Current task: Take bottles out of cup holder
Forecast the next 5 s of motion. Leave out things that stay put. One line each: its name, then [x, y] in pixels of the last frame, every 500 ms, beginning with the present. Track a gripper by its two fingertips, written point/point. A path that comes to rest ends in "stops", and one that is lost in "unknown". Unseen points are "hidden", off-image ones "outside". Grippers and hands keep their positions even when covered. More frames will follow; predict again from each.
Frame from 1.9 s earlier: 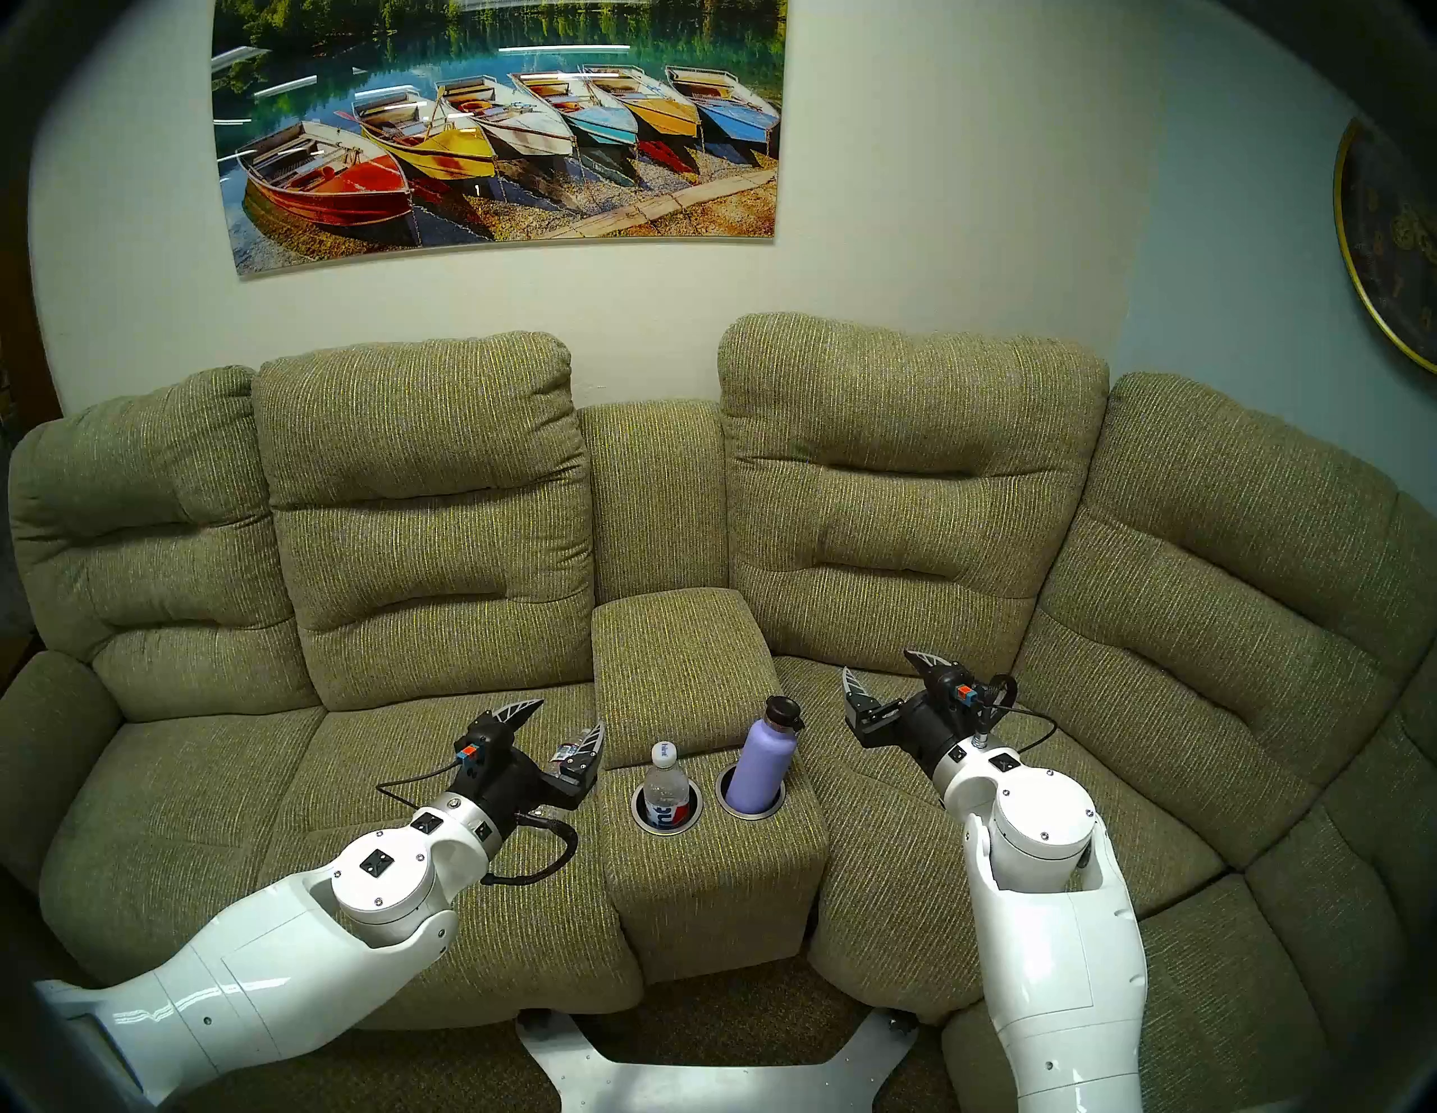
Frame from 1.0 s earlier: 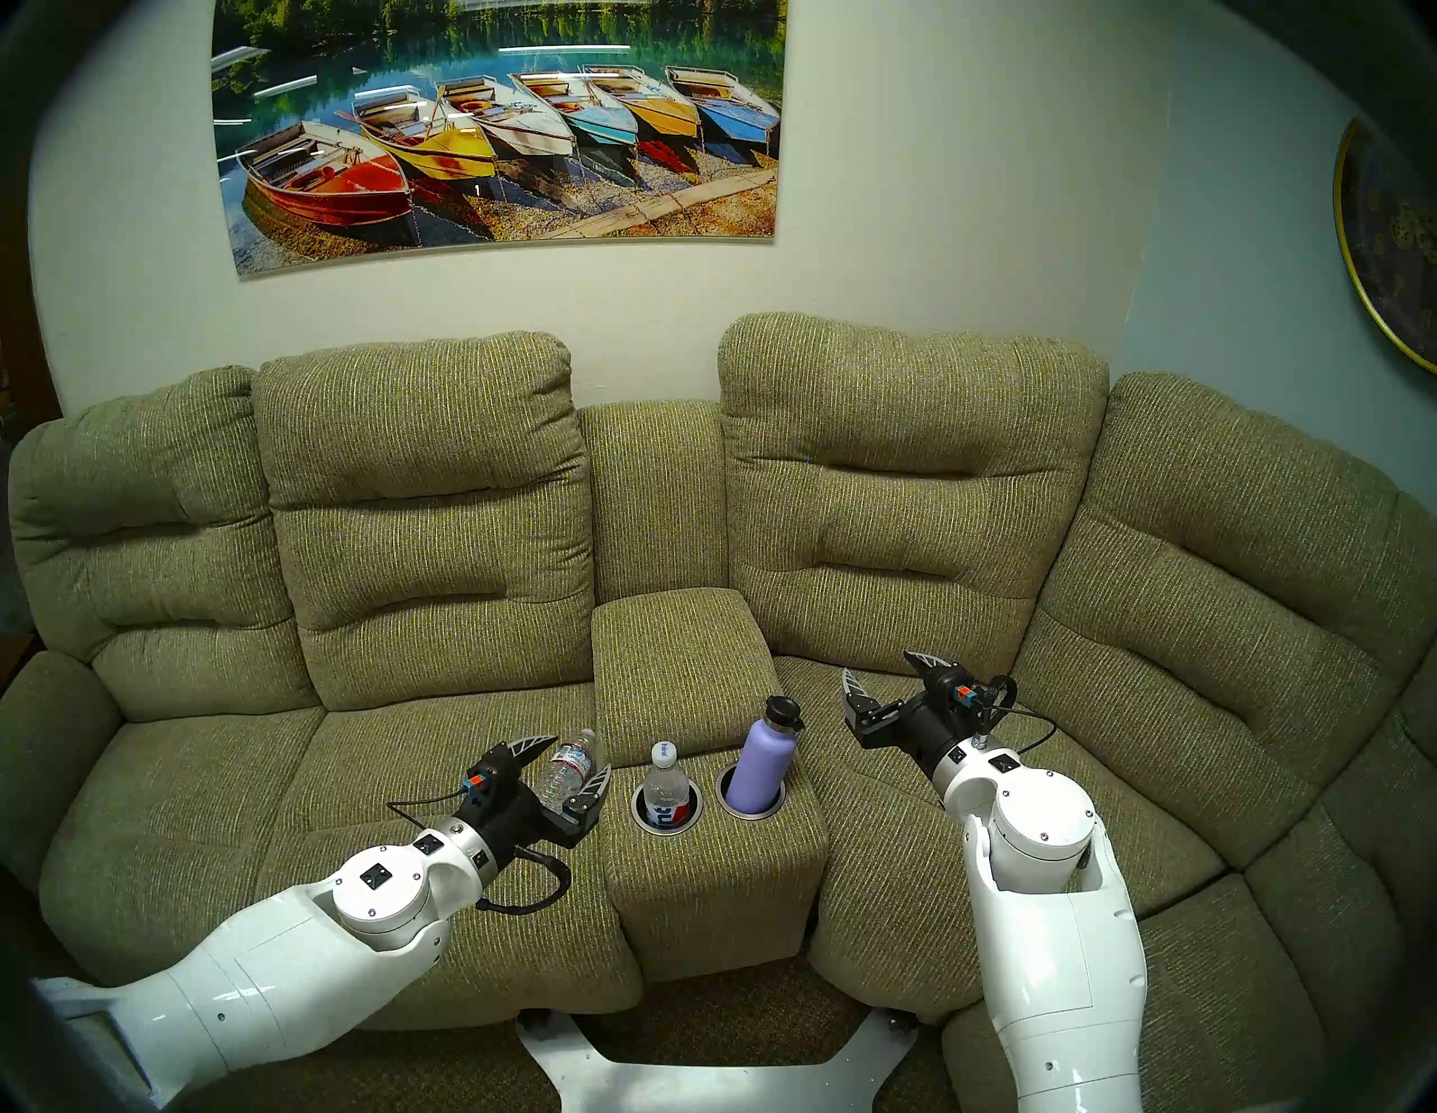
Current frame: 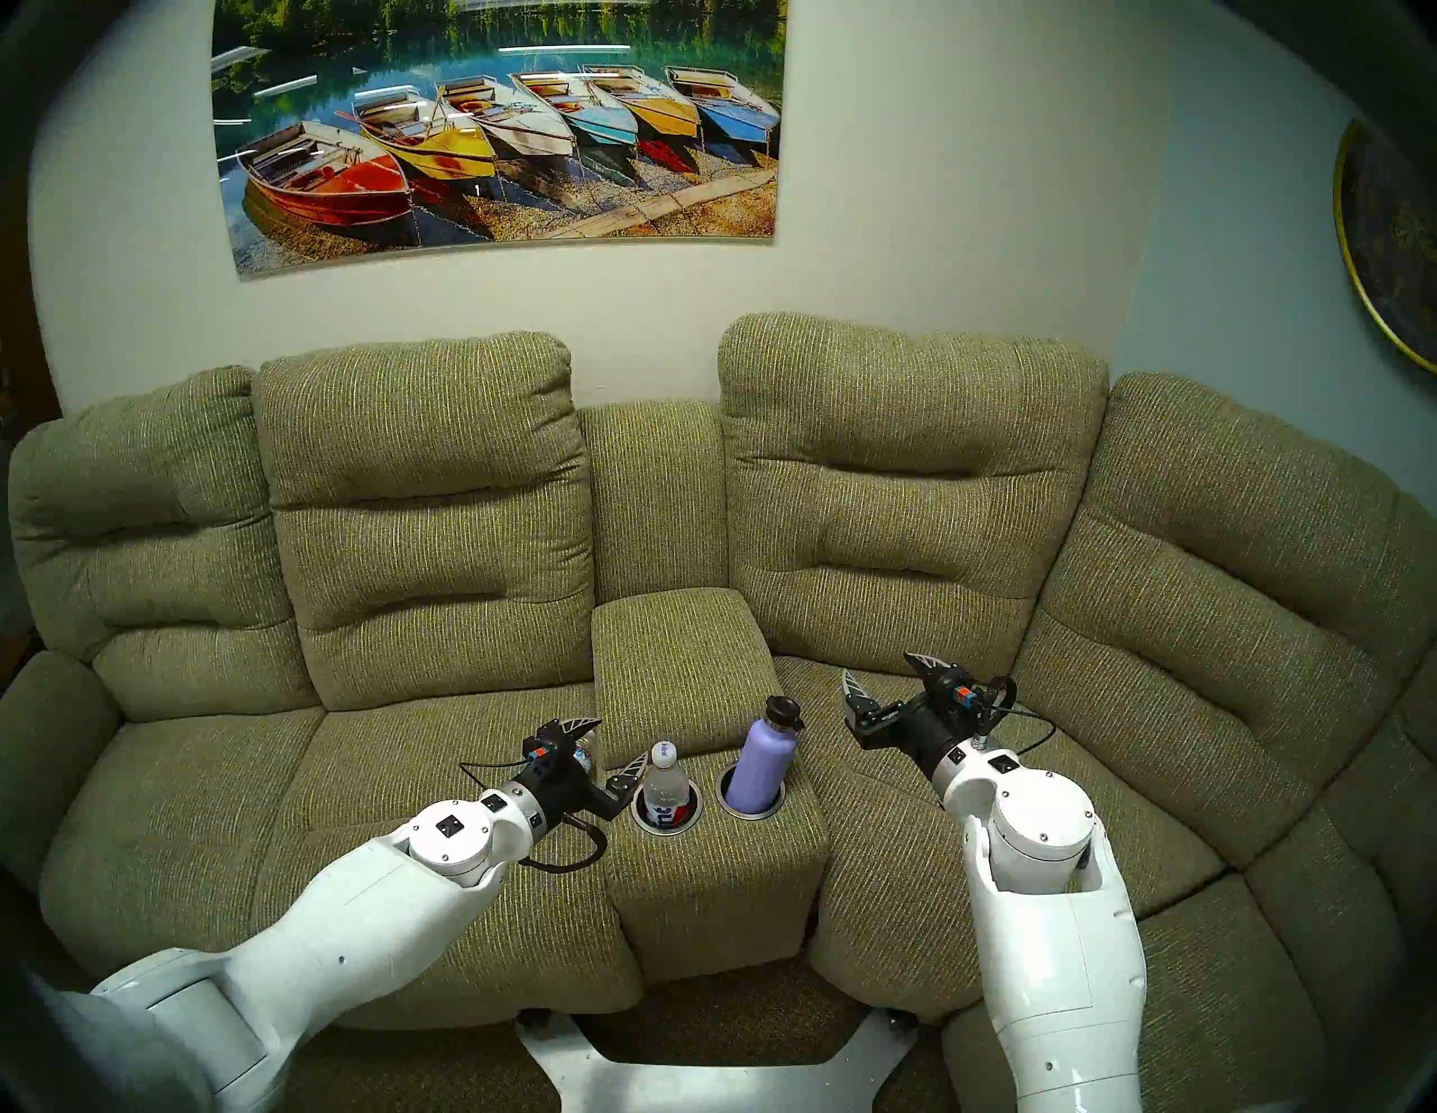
clear plastic bottle with red and blue label: [667, 792] [667, 792] [667, 792] [667, 792] [665, 785] [670, 780] [652, 749] [627, 713] [602, 676] [552, 669] [513, 697]
robot's left gripper: [602, 722]/[647, 752] [615, 709]/[659, 739] [627, 713]/[669, 745] [632, 726]/[673, 757] [640, 724]/[681, 754] [666, 729]/[681, 740] [661, 680]/[675, 693] [638, 640]/[652, 654] [595, 611]/[610, 624] [535, 597]/[552, 609] [498, 637]/[516, 647]

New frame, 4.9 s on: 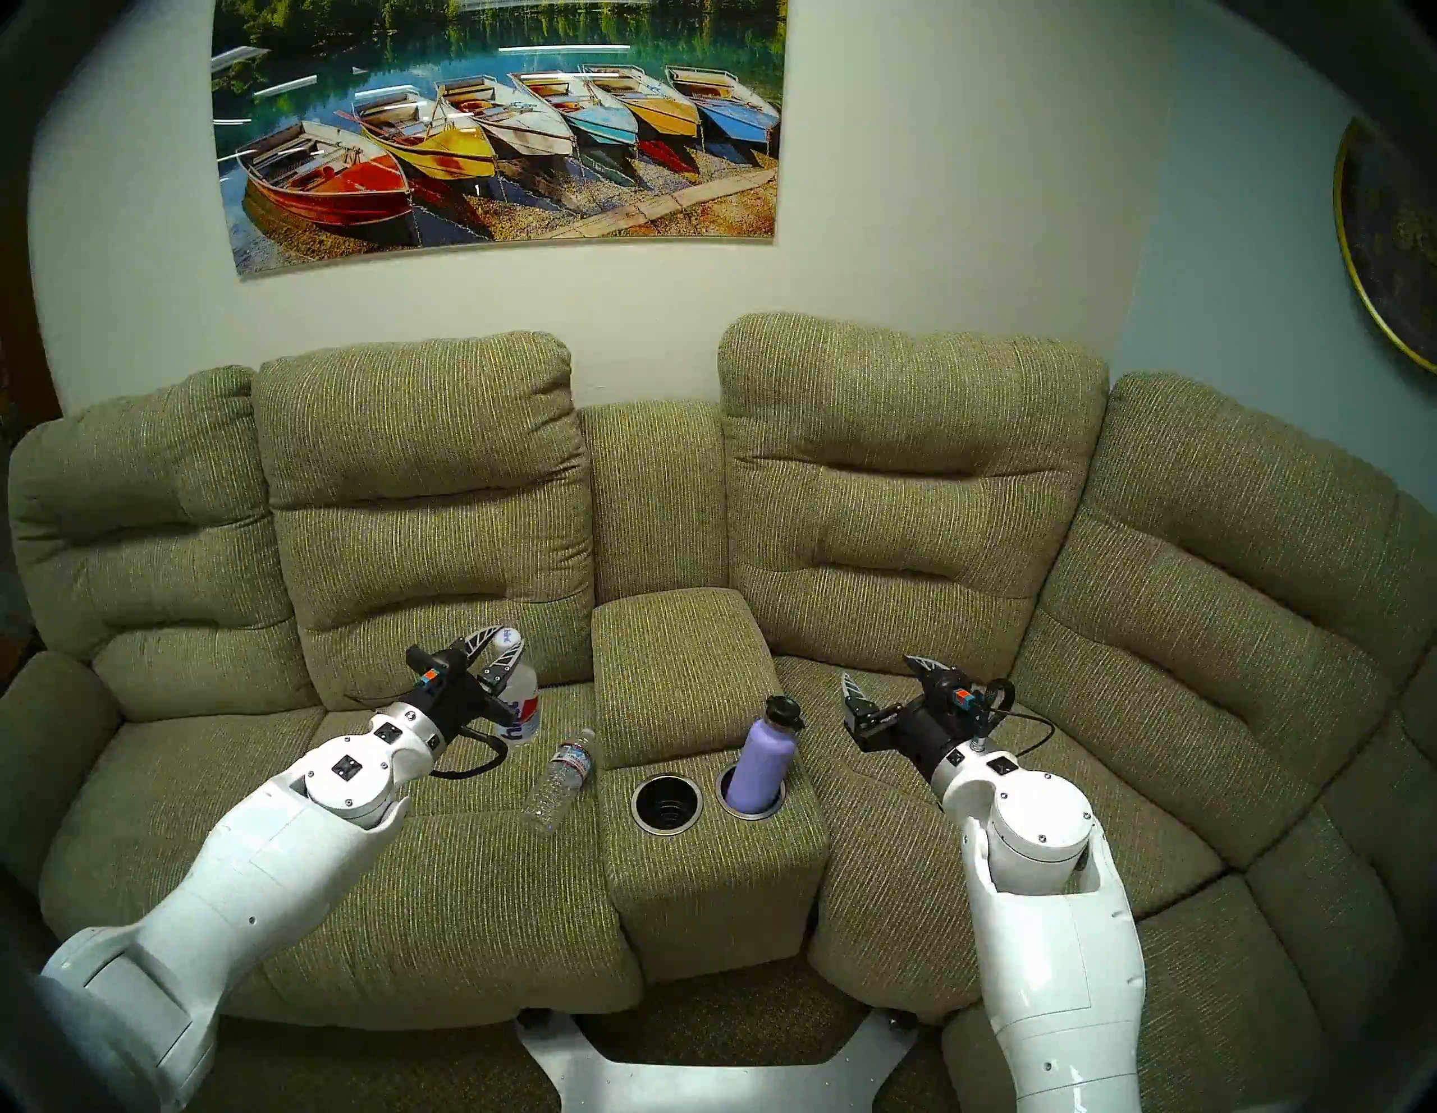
clear plastic bottle with red and blue label: [516, 691] [498, 720] [517, 724] [534, 723] [545, 708] [562, 704] [579, 700] stops
robot's left gripper: [502, 632]/[520, 642] [487, 672]/[505, 680] [515, 690]/[531, 699] [533, 683]/[548, 692] [546, 670]/[558, 681] [567, 652]/[571, 655] [566, 602]/[616, 627] [532, 600]/[586, 623] [534, 608]/[588, 633] [553, 629]/[603, 654] [555, 643]/[604, 667]
robot's right gripper: [902, 656]/[843, 673] [902, 656]/[844, 673] [902, 656]/[844, 673] [902, 656]/[843, 673] [901, 657]/[843, 674] [901, 657]/[843, 674] [901, 657]/[843, 674] [893, 660]/[835, 678] [848, 682]/[795, 703] [839, 699]/[789, 722] [862, 696]/[813, 717]

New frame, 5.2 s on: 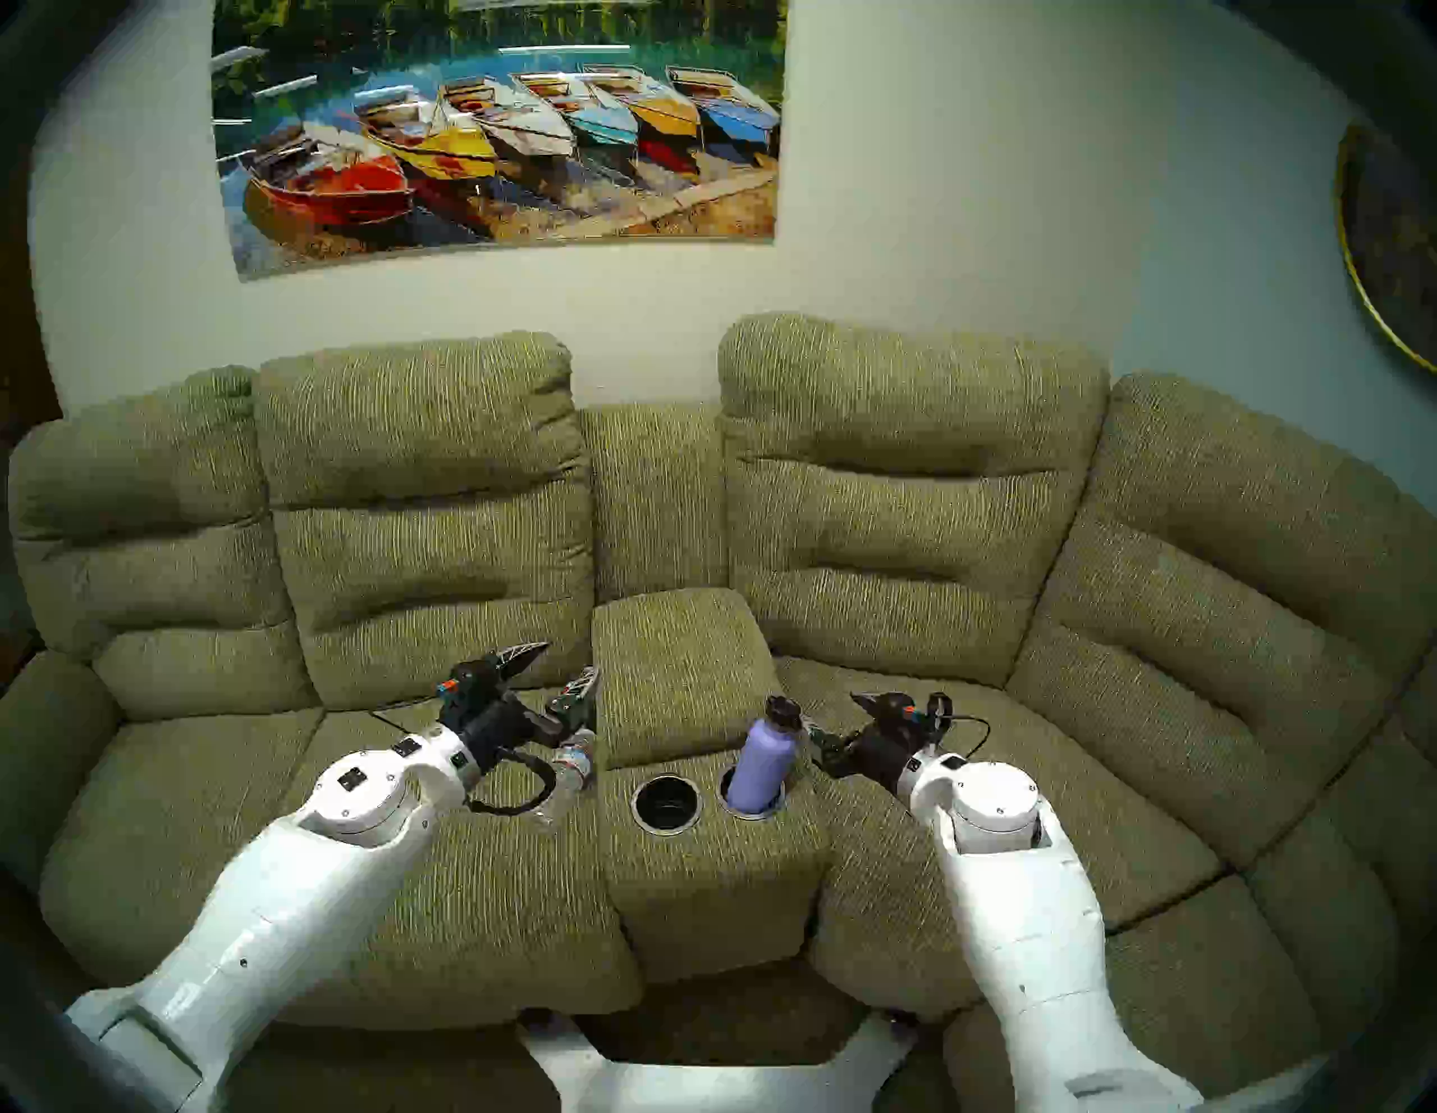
purple bottle with black cap: [763, 763] [763, 763] [763, 763] [763, 763] [763, 763] [763, 763] [761, 763] [759, 759] [771, 727] [808, 664] [838, 644]
robot's right gripper: [849, 696]/[802, 717] [833, 691]/[790, 712] [822, 688]/[781, 711] [814, 692]/[774, 712] [810, 690]/[772, 708] [800, 695]/[762, 711] [796, 704]/[757, 719] [781, 705]/[765, 712] [790, 657]/[775, 664] [832, 590]/[817, 599] [864, 588]/[849, 597]

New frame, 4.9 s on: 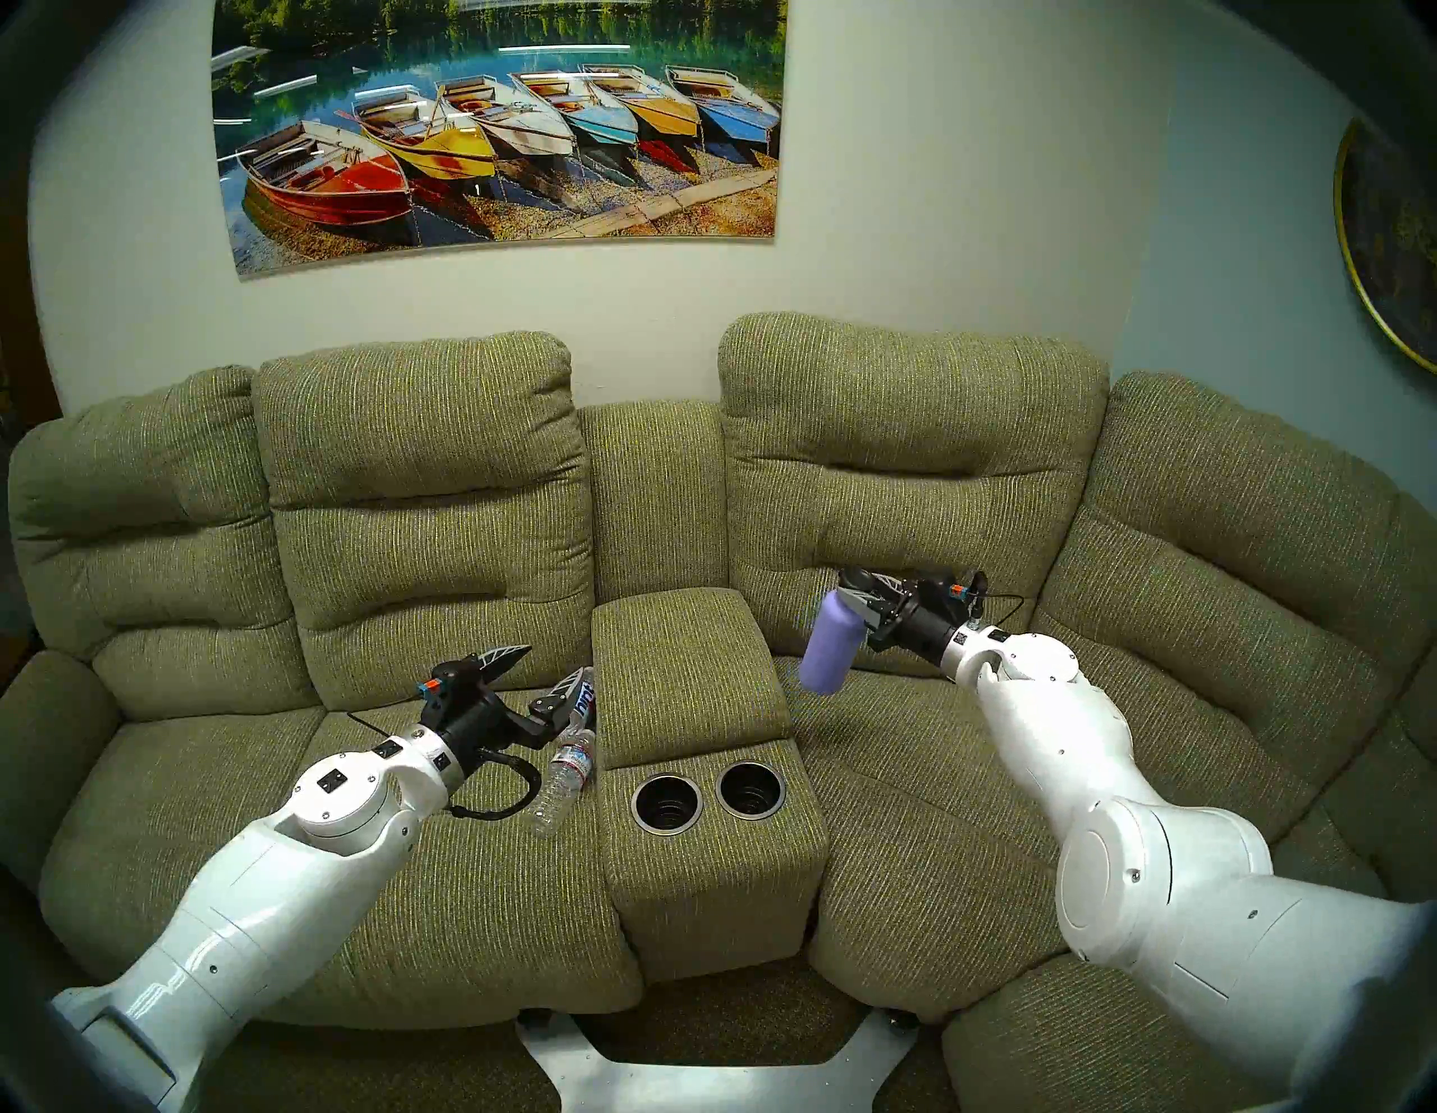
purple bottle with black cap: [835, 635] [851, 679] [857, 717] [851, 733] [847, 732] [879, 725] [900, 723] stops
robot's right gripper: [860, 579]/[845, 588] [878, 624]/[862, 632] [881, 655]/[864, 661] [871, 680]/[854, 686] [869, 669]/[852, 674] [885, 642]/[842, 656] [900, 570]/[855, 589] [879, 553]/[832, 576] [880, 548]/[830, 576] [887, 554]/[836, 581] [890, 561]/[837, 585]

